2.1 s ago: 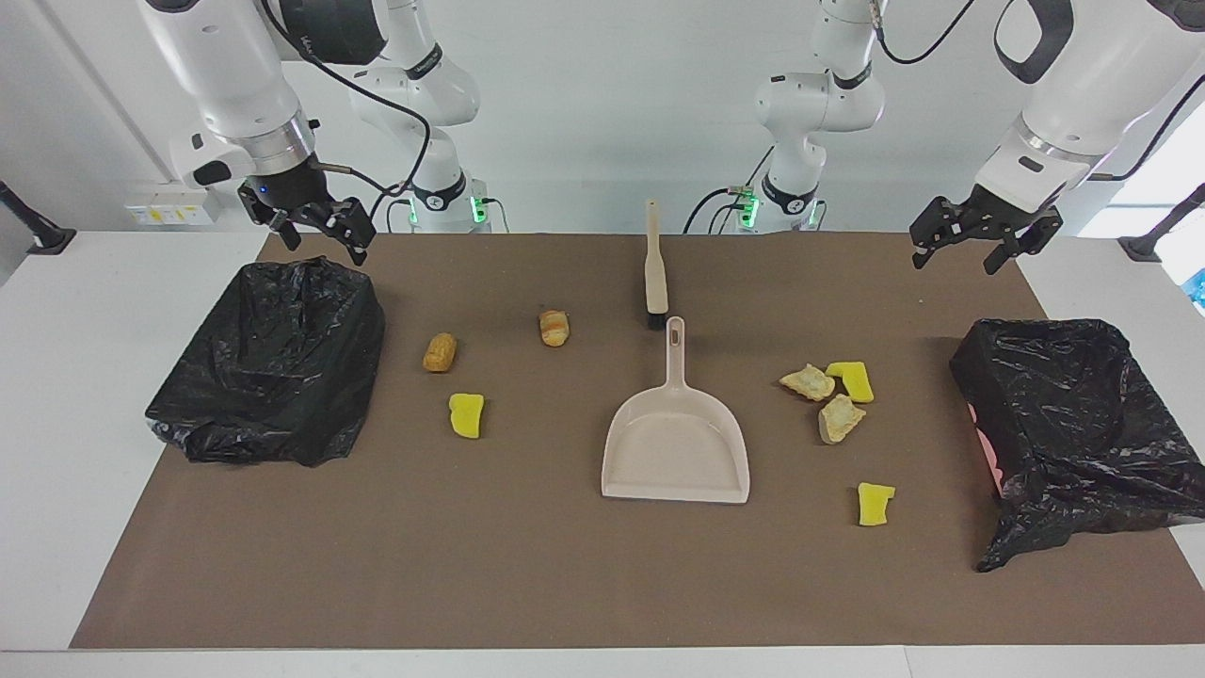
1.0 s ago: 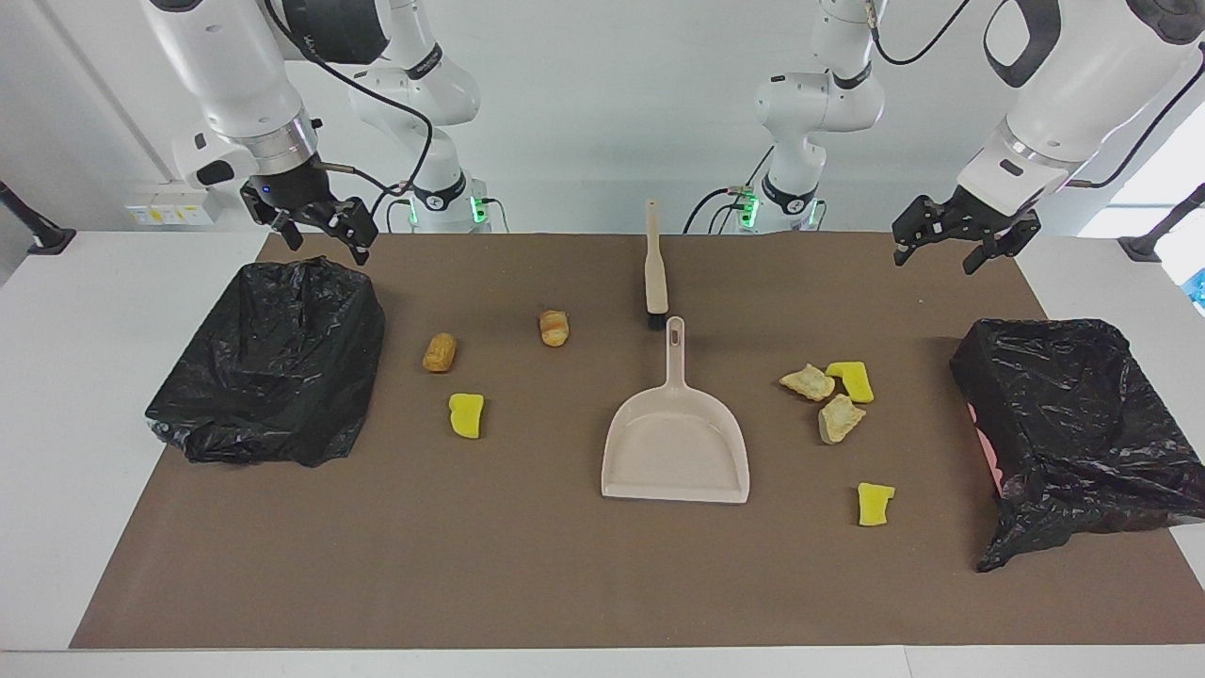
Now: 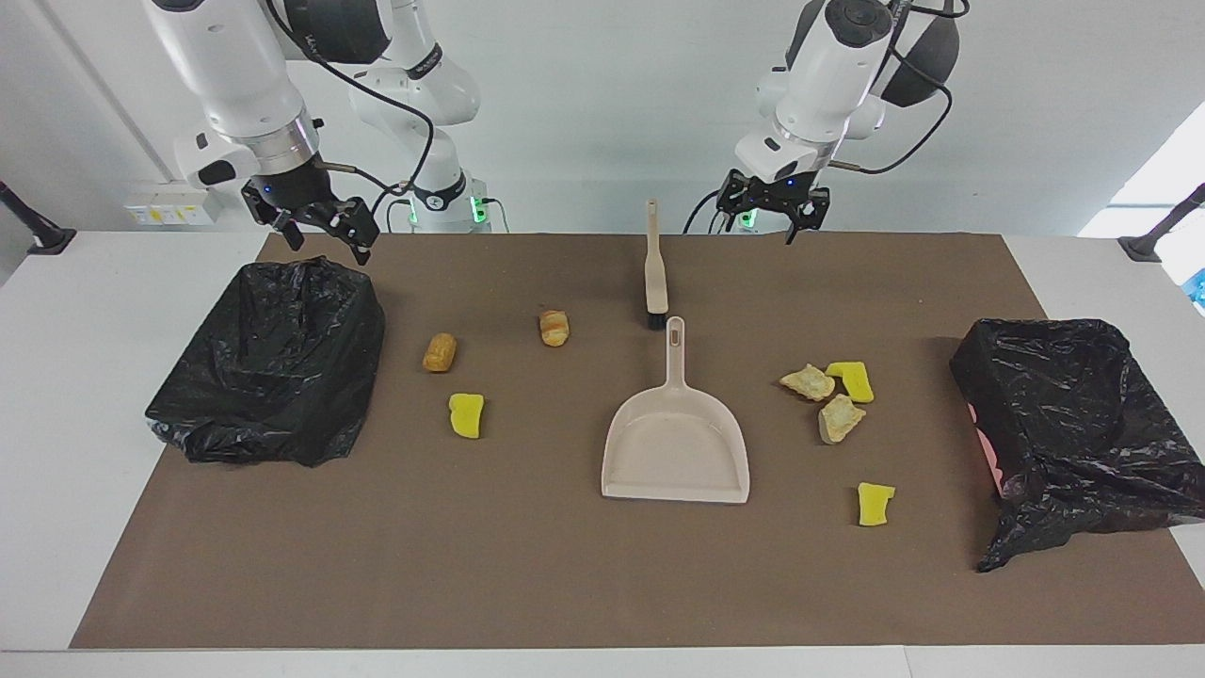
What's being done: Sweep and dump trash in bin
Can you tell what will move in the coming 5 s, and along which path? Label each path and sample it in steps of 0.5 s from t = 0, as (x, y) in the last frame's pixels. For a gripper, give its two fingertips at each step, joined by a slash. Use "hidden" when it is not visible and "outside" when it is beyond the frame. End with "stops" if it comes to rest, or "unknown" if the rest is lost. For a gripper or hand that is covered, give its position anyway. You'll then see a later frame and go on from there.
beige dustpan: (674, 435) (674, 435) (674, 435) (674, 435) (674, 435) (674, 435) (674, 437) (683, 435) (682, 429) (658, 415) (646, 391)
beige hand brush: (655, 271) (655, 271) (655, 271) (655, 271) hidden (648, 271) (650, 271) hidden (720, 321) (778, 348) (870, 385)
robot's left gripper: (732, 230)/(788, 241) (692, 219)/(742, 232) (659, 220)/(704, 231) (631, 229)/(674, 237) (638, 237)/(661, 240) (645, 241)/(657, 243) (647, 243)/(659, 244) (663, 251)/(676, 252) (711, 280)/(724, 281) (769, 300)/(783, 302) (855, 335)/(870, 336)
robot's right gripper: (301, 246)/(362, 259) (344, 262)/(408, 271) (489, 339)/(547, 348) (594, 364)/(649, 374) (654, 368)/(701, 373) (664, 366)/(700, 369) (674, 365)/(691, 367) (657, 362)/(675, 360) (621, 372)/(635, 362) (584, 385)/(592, 371) (572, 386)/(574, 371)

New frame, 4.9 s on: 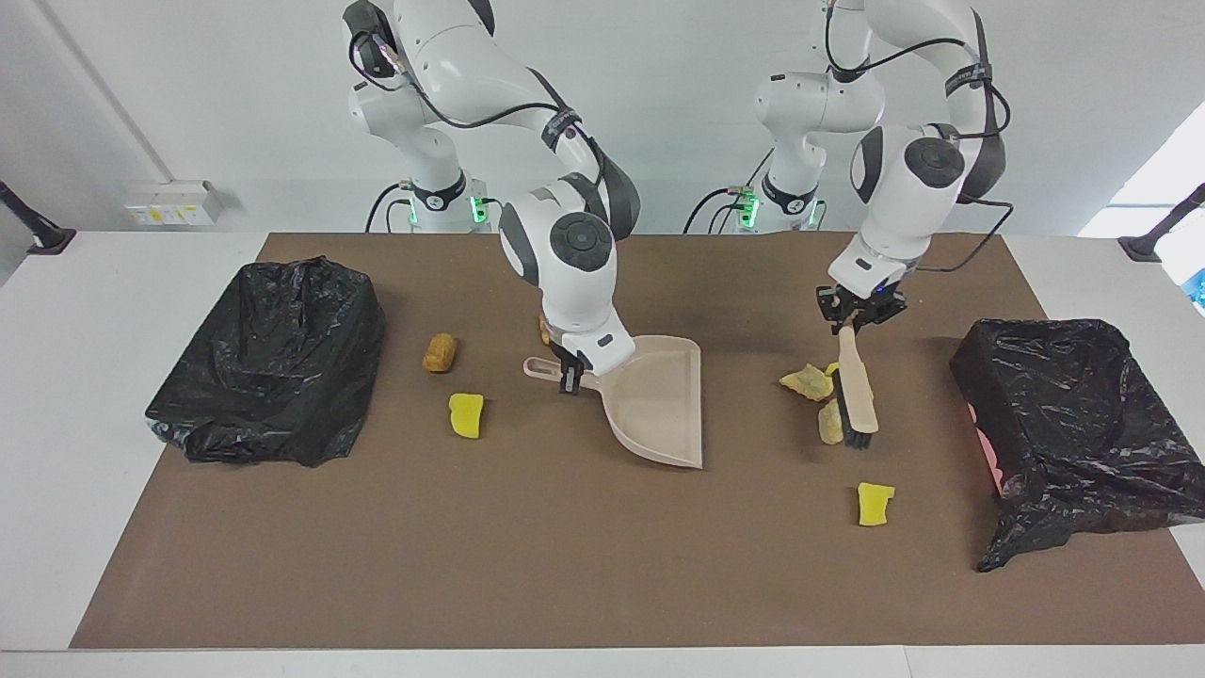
beige hand brush: (853, 384) (884, 386) (837, 381) (746, 359) (686, 345) (752, 370) (851, 411) (924, 461) (905, 468) (830, 432) (746, 382)
crusty bread piece: (808, 382) (799, 381) (778, 379) (694, 364) (646, 382) stops
pale bread piece: (840, 420) (829, 421) (804, 422) (731, 420) (721, 411) (719, 411) (720, 411) (721, 411) (721, 411) (721, 411) (690, 404)
yellow sponge piece: (851, 379) (839, 376) (810, 369) (716, 354) (650, 361) (714, 383) (725, 387) (729, 388) (729, 388) (729, 388) (702, 367)
yellow sponge piece: (874, 503) (874, 503) (874, 503) (874, 503) (874, 503) (874, 503) (874, 503) (874, 503) (866, 497) (796, 456) (717, 407)
robot's left gripper: (837, 332)/(852, 333) (887, 334)/(902, 335) (828, 330)/(842, 332) (736, 314)/(750, 316) (679, 297)/(693, 300) (731, 319)/(746, 320) (842, 358)/(857, 359) (912, 405)/(929, 407) (911, 414)/(927, 419) (852, 377)/(867, 384) (767, 330)/(780, 335)

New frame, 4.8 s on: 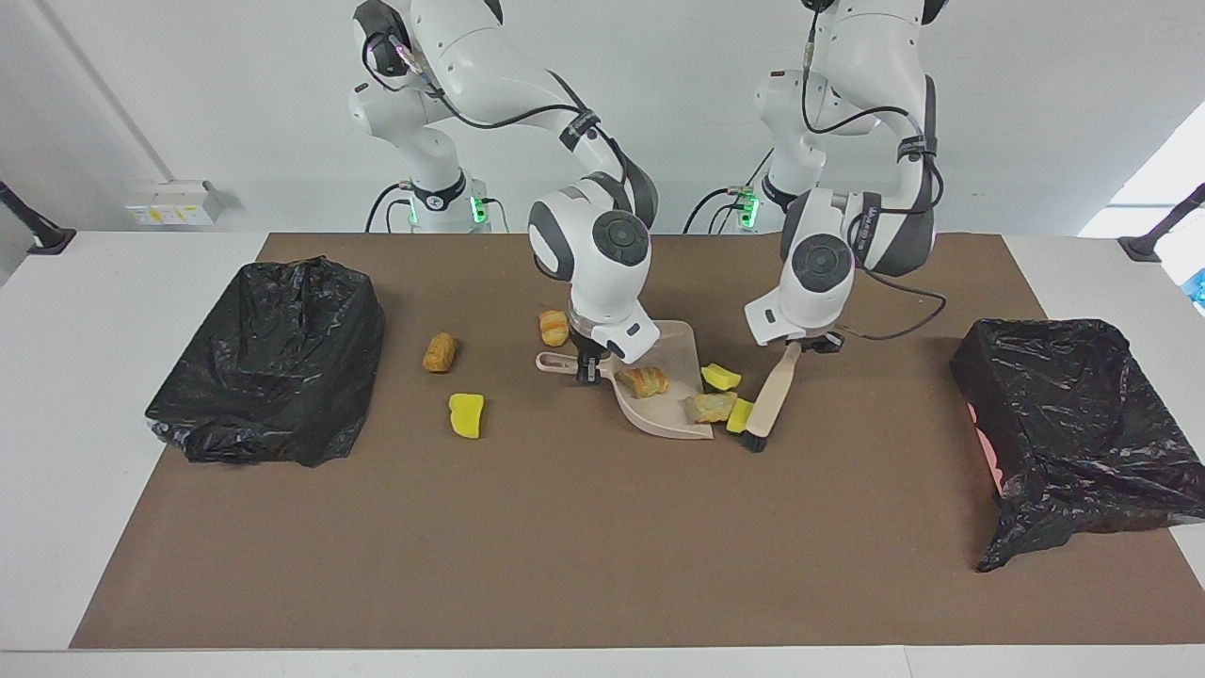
beige dustpan: (653, 377) (653, 377) (653, 377) (653, 377) (653, 377) (650, 381) (641, 390) (570, 396) (445, 370) (306, 331) (263, 313)
beige hand brush: (770, 394) (699, 358) (745, 373) (768, 380) (692, 355) (694, 342) (705, 329) (706, 310) (690, 299) (680, 296) (670, 292)
crusty bread piece: (642, 380) (633, 380) (635, 380) (635, 380) (635, 380) (631, 384) (623, 391) (553, 392) (430, 362) (292, 318) (250, 300)
pale bread piece: (710, 407) (652, 399) (657, 403) (657, 403) (653, 401) (650, 405) (642, 415) (569, 421) (436, 397) (286, 356) (243, 335)
yellow sponge piece: (719, 377) (667, 347) (670, 348) (670, 348) (659, 350) (657, 353) (650, 361) (588, 363) (474, 337) (341, 301) (298, 287)
yellow sponge piece: (740, 416) (671, 390) (716, 408) (736, 411) (682, 409) (681, 409) (676, 415) (607, 422) (478, 397) (326, 358) (282, 340)
robot's left gripper: (793, 345)/(807, 351) (715, 312)/(728, 317) (736, 325)/(750, 326) (755, 330)/(769, 331) (691, 304)/(705, 307) (695, 293)/(709, 296) (701, 280)/(715, 283) (706, 258)/(719, 259) (666, 255)/(679, 255) (662, 257)/(683, 256) (662, 280)/(706, 274)
robot's right gripper: (583, 378)/(583, 363) (583, 378)/(583, 363) (583, 378)/(582, 363) (582, 379)/(582, 363) (582, 379)/(582, 363) (580, 380)/(580, 365) (570, 391)/(570, 376) (500, 390)/(503, 374) (358, 358)/(366, 342) (214, 307)/(226, 291) (153, 280)/(167, 266)

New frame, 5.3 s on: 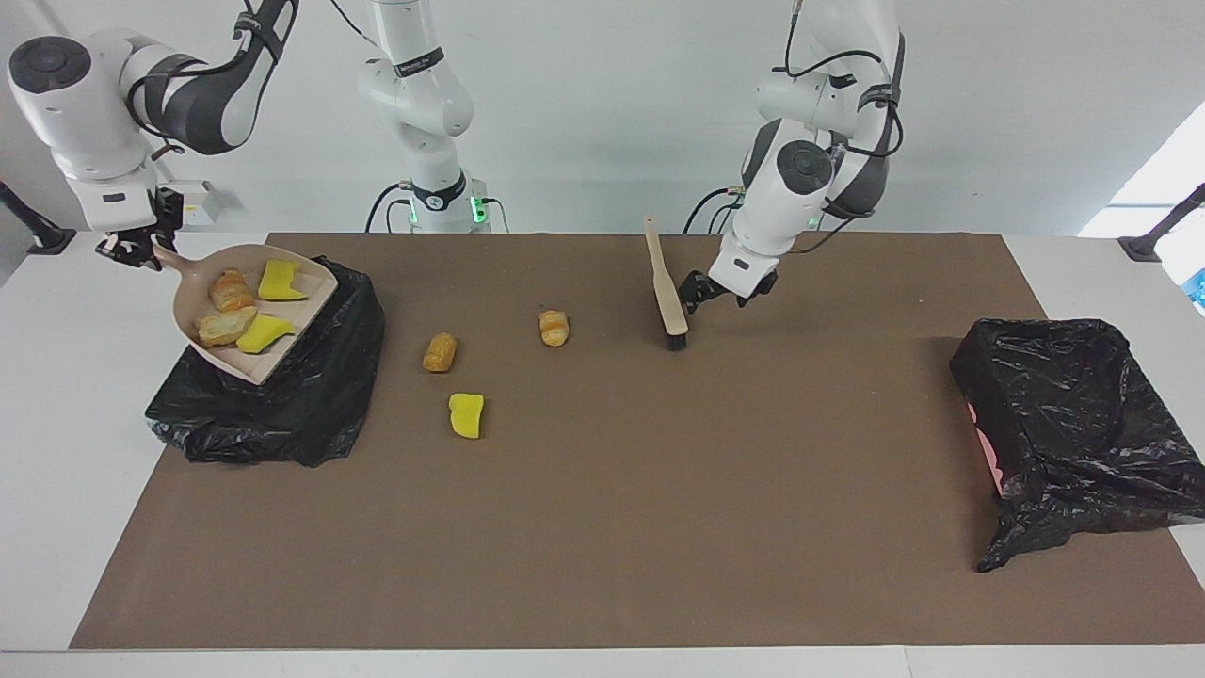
beige dustpan: (245, 305) (254, 318) (256, 296) (227, 278) (230, 277) (278, 313) (363, 370) (483, 422) (596, 448) (667, 457) (688, 457)
crusty bread piece: (232, 292) (256, 307) (293, 305) (307, 311) (314, 309) hidden hidden (314, 309) stops
pale bread piece: (226, 326) (258, 344) (282, 346) (281, 363) (281, 363) hidden hidden (281, 363) stops
yellow sponge piece: (281, 281) (297, 299) (327, 294) (329, 296) (329, 294) hidden hidden (329, 294) stops
yellow sponge piece: (264, 331) (295, 354) (320, 349) (317, 347) (316, 347) hidden hidden (316, 347) stops
robot's left gripper: (694, 312)/(741, 307) (817, 335)/(871, 337) (885, 290)/(943, 294) (900, 272)/(959, 276) (909, 270)/(970, 273) (926, 264)/(990, 264) stops
robot's right gripper: (155, 266)/(168, 253) (169, 266)/(184, 254) (179, 238)/(194, 226) (147, 213)/(163, 201) (130, 198)/(146, 186) (190, 243)/(208, 233) (324, 283)/(344, 278) (475, 340)/(495, 338) (594, 370)/(613, 370) (666, 381)/(684, 381) (677, 381)/(695, 381)

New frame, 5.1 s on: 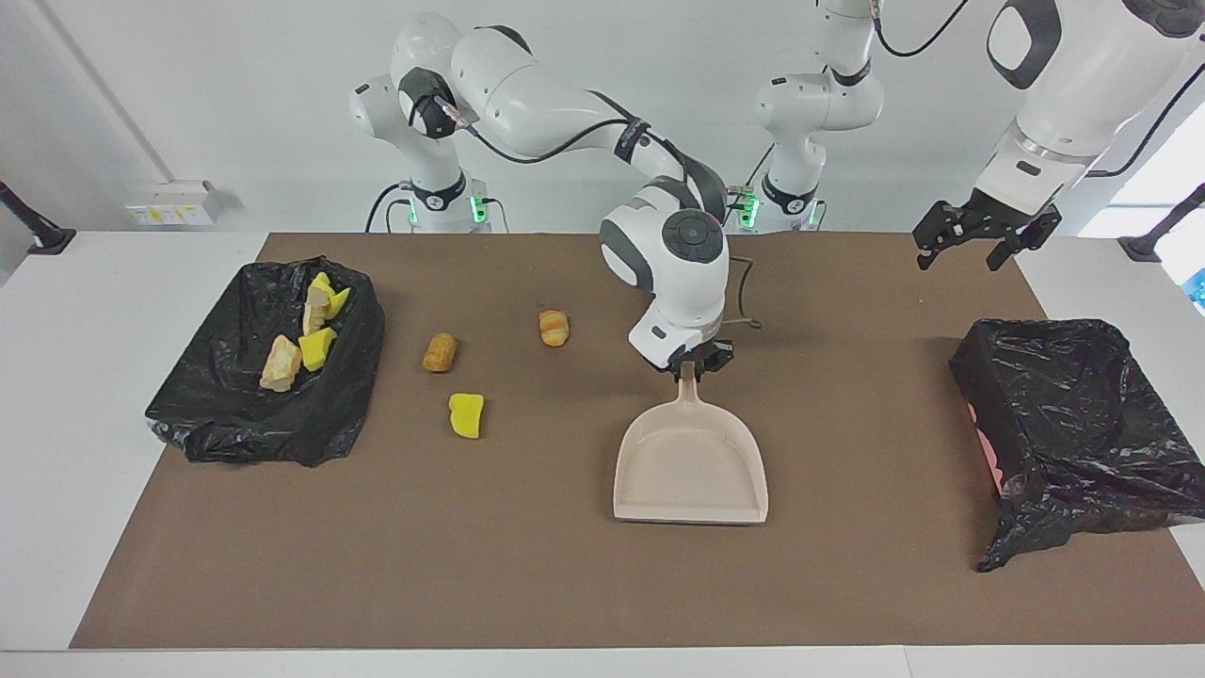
beige hand brush: hidden hidden hidden hidden (665, 290) (665, 290) (665, 290) (665, 289) (648, 283) (584, 278) (476, 304)
robot's left gripper: (927, 264)/(992, 264) (927, 264)/(992, 264) (927, 264)/(992, 264) (927, 264)/(992, 264) (927, 264)/(992, 264) (927, 264)/(992, 264) (926, 264)/(991, 264) (913, 268)/(980, 269) (905, 286)/(970, 289) (884, 295)/(950, 300) (820, 345)/(881, 350)
robot's right gripper: (679, 379)/(696, 379) (680, 378)/(698, 377) (678, 378)/(699, 377) (677, 364)/(709, 362) (649, 283)/(682, 280) (638, 250)/(667, 246) (644, 244)/(670, 240) (648, 246)/(662, 243) (645, 240)/(657, 239) (586, 222)/(598, 224) (502, 249)/(514, 255)

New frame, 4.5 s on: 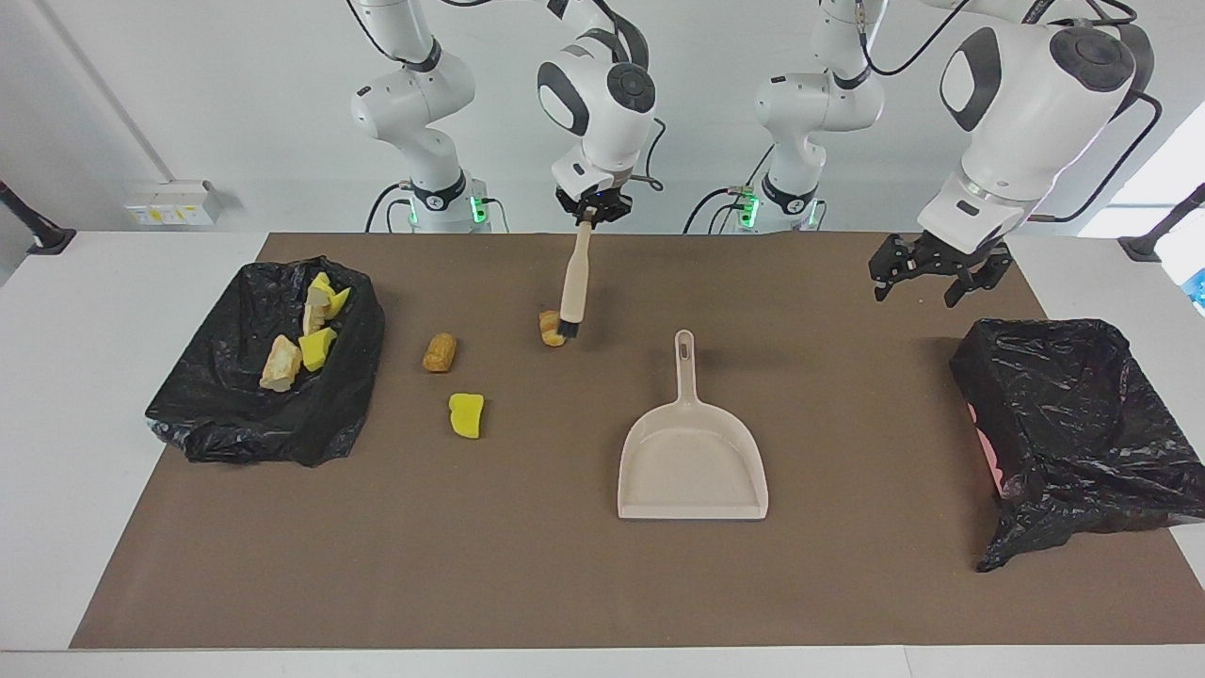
beige dustpan: (691, 454) (691, 454) (691, 454) (691, 454) (695, 454) (716, 472) (764, 466) (768, 425) (759, 386) (731, 372) (701, 366)
beige hand brush: (576, 279) (466, 307) (406, 314) (432, 316) (458, 345) (517, 348) (546, 328) (543, 291) (557, 278) (583, 297) (616, 316)
yellow sponge piece: (465, 414) (465, 414) (465, 414) (465, 414) (465, 414) (496, 429) stops
brown oblong nugget: (439, 352) (439, 352) (439, 352) (439, 352) (469, 376) (533, 386) (575, 385) (582, 384) (582, 384) (587, 391) (593, 397)
small golden bread roll: (554, 328) (554, 328) (554, 328) (554, 328) (554, 328) (554, 328) (554, 328) (554, 328) (554, 328) (590, 349) (639, 374)
robot's left gripper: (883, 297)/(948, 301) (807, 350)/(867, 356) (692, 384)/(745, 384) (662, 372)/(712, 372) (674, 374)/(693, 373) (713, 386)/(730, 389) (792, 384)/(810, 392) (837, 361)/(850, 375) (851, 350)/(857, 366) (807, 346)/(811, 361) (774, 343)/(778, 356)
robot's right gripper: (579, 223)/(592, 226) (494, 249)/(506, 256) (436, 259)/(447, 266) (463, 259)/(474, 265) (486, 286)/(498, 291) (535, 289)/(548, 293) (565, 265)/(578, 267) (567, 233)/(579, 239) (596, 225)/(605, 233) (599, 254)/(610, 259) (605, 260)/(617, 259)

